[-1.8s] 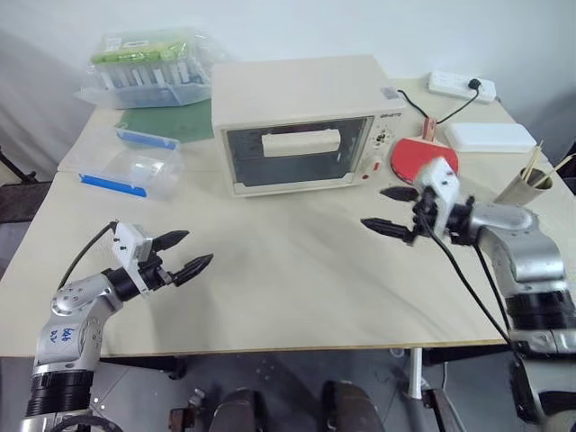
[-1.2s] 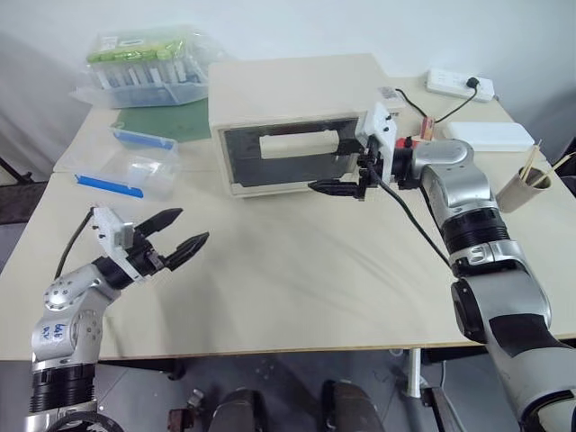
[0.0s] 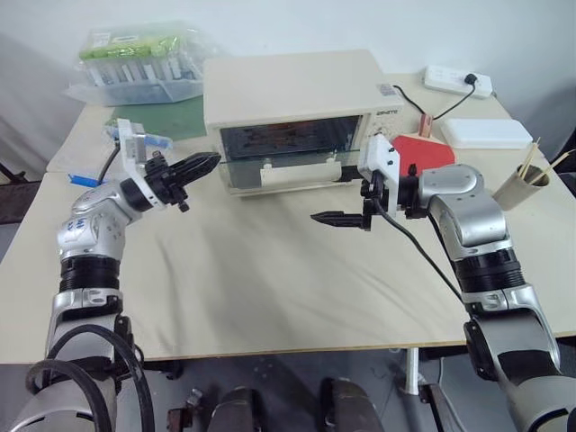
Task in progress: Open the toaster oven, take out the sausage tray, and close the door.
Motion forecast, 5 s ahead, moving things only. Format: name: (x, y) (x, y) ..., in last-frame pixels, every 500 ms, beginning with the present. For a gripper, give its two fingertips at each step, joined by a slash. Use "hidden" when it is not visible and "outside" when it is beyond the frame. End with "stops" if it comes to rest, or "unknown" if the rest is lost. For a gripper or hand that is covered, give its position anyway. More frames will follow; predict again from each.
glass oven door with handle: (291, 174) (295, 181) (298, 193) (299, 213) (297, 218) (294, 219) stops
left gripper: (219, 153)/(221, 158) (234, 160)/(238, 164) (249, 183)/(251, 186) (257, 221)/(258, 224) (234, 214)/(236, 217) (209, 211)/(221, 215) (178, 203)/(209, 213) (167, 197)/(202, 209) (169, 195)/(204, 206) stops
right gripper: (331, 175)/(311, 216) (347, 201)/(336, 241) (364, 238)/(367, 277) (343, 187)/(321, 225) (311, 162)/(300, 172) (290, 146)/(286, 137) (286, 143)/(284, 133) (284, 150)/(282, 145) (282, 151)/(279, 147) (280, 152)/(277, 148) (289, 142)/(286, 133)

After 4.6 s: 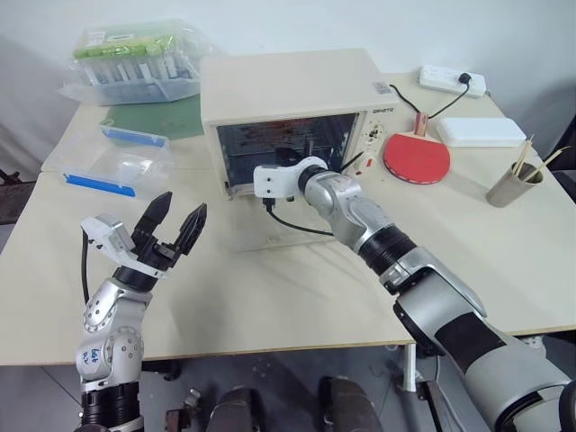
cream toaster oven: (294, 121) (294, 121) (293, 121) (292, 121) (290, 119) (290, 119) (289, 119) (289, 119) (284, 119) (284, 115) (283, 114)
glass oven door with handle: (292, 219) (292, 219) (291, 219) (291, 219) (289, 220) (289, 220) (288, 220) (288, 220) (285, 220) (280, 215) (277, 212)
left gripper: (172, 192)/(206, 203) (170, 195)/(204, 206) (166, 200)/(201, 209) (165, 201)/(200, 210) (167, 202)/(201, 211) (188, 199)/(220, 212) (195, 170)/(225, 185) (202, 147)/(229, 164) (222, 163)/(243, 185) (219, 136)/(242, 156) (217, 131)/(240, 152)
right gripper: (279, 152)/(276, 149) (290, 143)/(287, 134) (296, 146)/(293, 140) (298, 149)/(295, 144) (295, 149)/(292, 146) (295, 151)/(292, 148) (294, 151)/(292, 147) (293, 150)/(291, 147) stops

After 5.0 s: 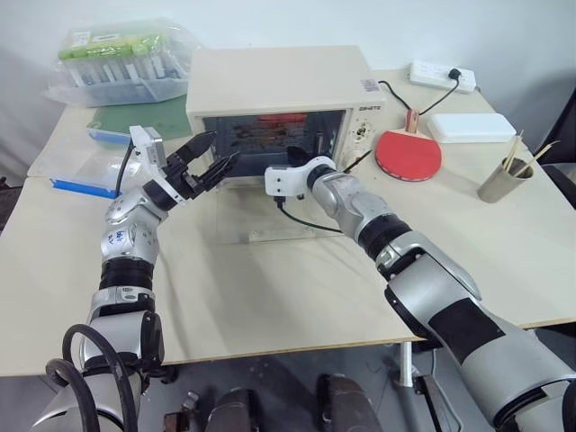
cream toaster oven: (283, 114) (277, 115) (272, 115) (275, 114) (275, 115) (275, 115) (275, 115) (276, 115) (293, 117) (303, 117) (303, 117)
glass oven door with handle: (277, 212) (273, 213) (269, 214) (270, 212) (271, 213) (270, 213) (271, 213) (272, 213) (284, 211) (292, 211) (293, 211)
metal baking tray: (271, 133) (265, 142) (261, 150) (264, 143) (265, 148) (265, 153) (266, 162) (268, 172) (260, 181) (263, 195) (262, 213)
red sausage: (283, 118) (279, 124) (275, 130) (276, 127) (278, 131) (278, 136) (279, 143) (280, 151) (269, 153) (270, 165) (264, 182)
left gripper: (217, 131)/(240, 152) (217, 134)/(240, 154) (216, 137)/(239, 156) (213, 134)/(237, 152) (208, 138)/(232, 155) (201, 144)/(226, 159) (185, 149)/(209, 165) (153, 158)/(176, 169) (163, 182)/(181, 183) (202, 205)/(211, 202) (215, 217)/(221, 214)
right gripper: (290, 149)/(287, 147) (287, 159)/(284, 156) (284, 167)/(282, 165) (283, 147)/(279, 139) (284, 153)/(281, 147) (285, 162)/(282, 158) (287, 172)/(284, 169) (289, 185)/(286, 181) (279, 196)/(277, 192) (284, 208)/(282, 204) (284, 222)/(282, 219)

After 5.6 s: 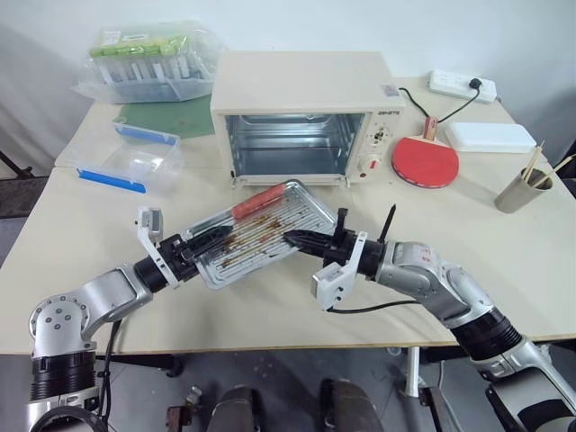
glass oven door with handle: (293, 211) (293, 211) (293, 211) (294, 211) (296, 211) (293, 210) (293, 201) (294, 177) (296, 152) (296, 145) (302, 146)
metal baking tray: (261, 233) (259, 234) (256, 235) (239, 241) (198, 255) (145, 261) (129, 266) (171, 270) (213, 274) (262, 268) (297, 259)
red sausage: (258, 202) (257, 205) (255, 205) (239, 210) (197, 221) (136, 228) (117, 236) (164, 239) (212, 242) (269, 240) (314, 234)
left gripper: (229, 230)/(233, 228) (227, 231)/(231, 228) (224, 232)/(228, 229) (208, 239)/(212, 236) (169, 256)/(172, 252) (117, 270)/(120, 267) (102, 277)/(104, 273) (143, 275)/(146, 271) (184, 272)/(188, 269) (233, 263)/(238, 259) (270, 251)/(275, 247)
right gripper: (284, 238)/(283, 235) (286, 241)/(283, 225) (288, 249)/(284, 215) (308, 243)/(305, 205) (351, 217)/(355, 193) (365, 224)/(365, 221) (346, 220)/(346, 217) (350, 215)/(350, 212) (354, 209)/(354, 207) (363, 226)/(363, 223) (376, 234)/(376, 230)

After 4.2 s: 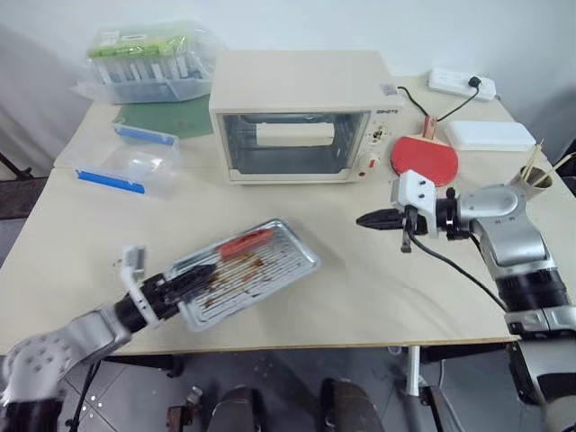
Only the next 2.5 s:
metal baking tray: (243, 274) (278, 264) (303, 258) (300, 262) (297, 265) (298, 266)
red sausage: (246, 243) (290, 237) (321, 234) (317, 236) stops
left gripper: (213, 269)/(218, 266) (250, 257)/(255, 254) (273, 249)/(278, 246) (253, 250)/(257, 247) (233, 251)/(236, 248) (210, 231)/(222, 242)
right gripper: (356, 222)/(356, 220) (369, 230)/(369, 226) (378, 231)/(378, 228) (378, 232)/(378, 227) (377, 234)/(378, 227) (376, 239)/(377, 225)

